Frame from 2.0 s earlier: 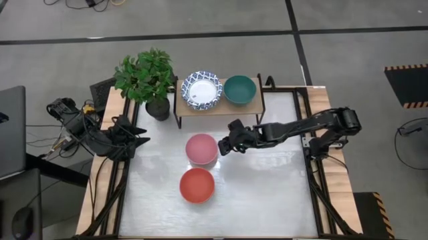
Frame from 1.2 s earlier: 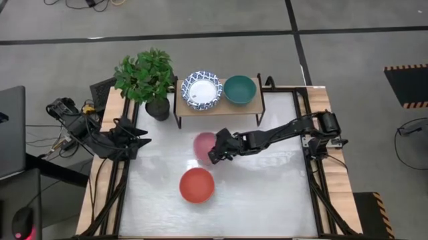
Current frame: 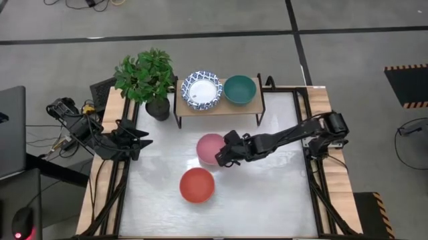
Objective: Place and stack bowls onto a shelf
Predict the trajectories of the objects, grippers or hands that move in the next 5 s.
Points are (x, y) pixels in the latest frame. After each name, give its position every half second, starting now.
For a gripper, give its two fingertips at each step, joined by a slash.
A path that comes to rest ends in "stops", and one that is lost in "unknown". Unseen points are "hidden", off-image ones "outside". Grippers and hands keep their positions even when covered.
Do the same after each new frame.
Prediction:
pink bowl: (212, 149) (216, 149) (215, 145) (207, 145) (207, 145) (207, 146) (207, 151) (212, 147) (226, 124) (242, 90) (248, 78)
robot's right gripper: (221, 150)/(228, 145) (224, 158)/(225, 157) (230, 152)/(230, 152) (238, 134)/(239, 133) (223, 140)/(231, 137) (216, 145)/(223, 142) (217, 145)/(217, 145) (221, 140)/(222, 140) (236, 124)/(237, 124) (257, 87)/(257, 87) (263, 76)/(263, 76)

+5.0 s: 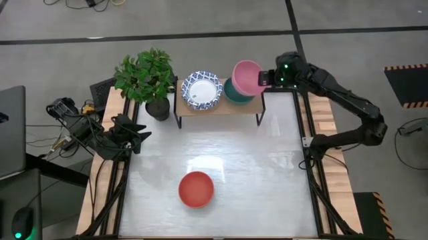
pink bowl: (248, 78) (241, 84) stops
red bowl: (196, 189) (196, 189) (196, 189) (196, 189) (196, 189) (196, 189) (197, 189) (198, 189) (194, 193) (197, 192) (207, 186)
robot's right gripper: (263, 76)/(263, 76) (255, 80)/(255, 79) (253, 80)/(256, 79) (253, 71)/(259, 69) (237, 98)/(243, 94) (217, 147)/(224, 140) (207, 167)/(212, 160) (205, 182)/(210, 174) (204, 180)/(209, 173) (205, 184)/(209, 178) (214, 173)/(215, 173)

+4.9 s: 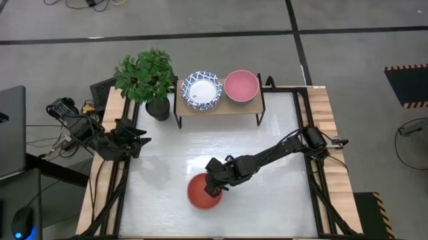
red bowl: (205, 191) (217, 169) (226, 161) (221, 163) (219, 163) (210, 160) (205, 158) (204, 156) (204, 153) stops
robot's left gripper: (147, 133)/(151, 139) (147, 133)/(152, 139) (148, 133)/(152, 139) (148, 134)/(152, 140) (152, 137)/(155, 142) (168, 151)/(173, 156) (184, 161)/(188, 167) (184, 161)/(188, 166) (183, 160)/(188, 164) (181, 155)/(187, 158) (182, 152)/(187, 154)
robot's right gripper: (212, 176)/(213, 176) (227, 156)/(228, 156) (238, 150)/(239, 149) (233, 151)/(234, 151) (230, 151)/(231, 150) (219, 149)/(220, 149) (215, 148)/(215, 147) (214, 145)/(215, 144) stops

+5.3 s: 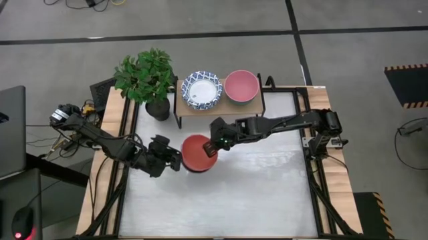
red bowl: (199, 153) (197, 153) (199, 139) (215, 113) (234, 84) (236, 84) (238, 84) (241, 84) stops
robot's left gripper: (178, 150)/(185, 153) (177, 150)/(183, 153) (175, 151)/(181, 155) (172, 151)/(178, 155) (171, 149)/(177, 154) (170, 147)/(176, 152) (167, 142)/(172, 146) stops
robot's right gripper: (210, 143)/(210, 143) (207, 142)/(207, 142) (208, 135)/(208, 135) (225, 103)/(225, 102) (252, 73)/(253, 73) (252, 79)/(253, 79) (253, 82)/(255, 81) (255, 78)/(258, 77) (253, 80)/(260, 79) (224, 132)/(230, 128) (215, 154)/(220, 149)

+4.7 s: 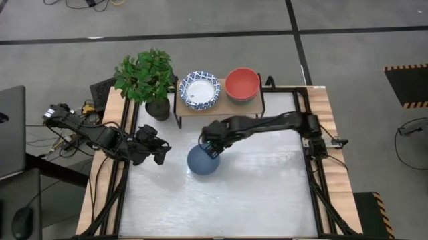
blue bowl: (203, 159) (206, 161) (208, 162) (221, 130) (247, 83) (249, 75) (244, 78) (248, 73) (256, 64) (251, 71) (244, 81)
robot's left gripper: (166, 142)/(171, 147) (166, 142)/(171, 147) (165, 142)/(171, 147) (165, 141)/(170, 146) (165, 141)/(170, 146) (165, 139)/(171, 144) (165, 139)/(171, 144) (165, 138)/(170, 142) (159, 131)/(164, 134) (158, 128)/(163, 130) (158, 128)/(163, 130)
robot's right gripper: (218, 145)/(224, 140) (215, 155)/(219, 151) (219, 153)/(220, 152) (232, 125)/(232, 125) (264, 76)/(264, 76) (261, 73)/(261, 73) (256, 76)/(258, 76) (258, 73)/(260, 73) (271, 59)/(273, 59) (257, 64)/(258, 64) (256, 78)/(258, 77)

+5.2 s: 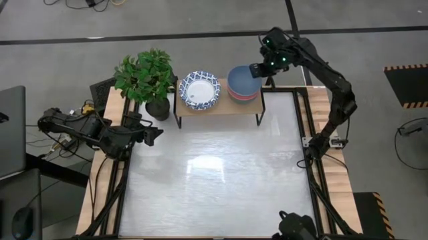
robot's left gripper: (158, 128)/(163, 130) (158, 127)/(163, 130) (158, 126)/(163, 128) (158, 126)/(163, 128) (158, 127)/(163, 129) (158, 132)/(163, 136) (156, 122)/(156, 129) (137, 109)/(137, 116) (139, 116)/(138, 123) (151, 126)/(150, 133) (163, 145)/(160, 151)
robot's right gripper: (257, 76)/(258, 76) (257, 76)/(259, 76) (257, 77)/(259, 76) (255, 77)/(261, 75) (262, 70)/(271, 68) (278, 77)/(286, 72) (294, 83)/(299, 74) (296, 99)/(298, 91) (301, 112)/(301, 105) (286, 118)/(286, 112) (280, 123)/(280, 115)

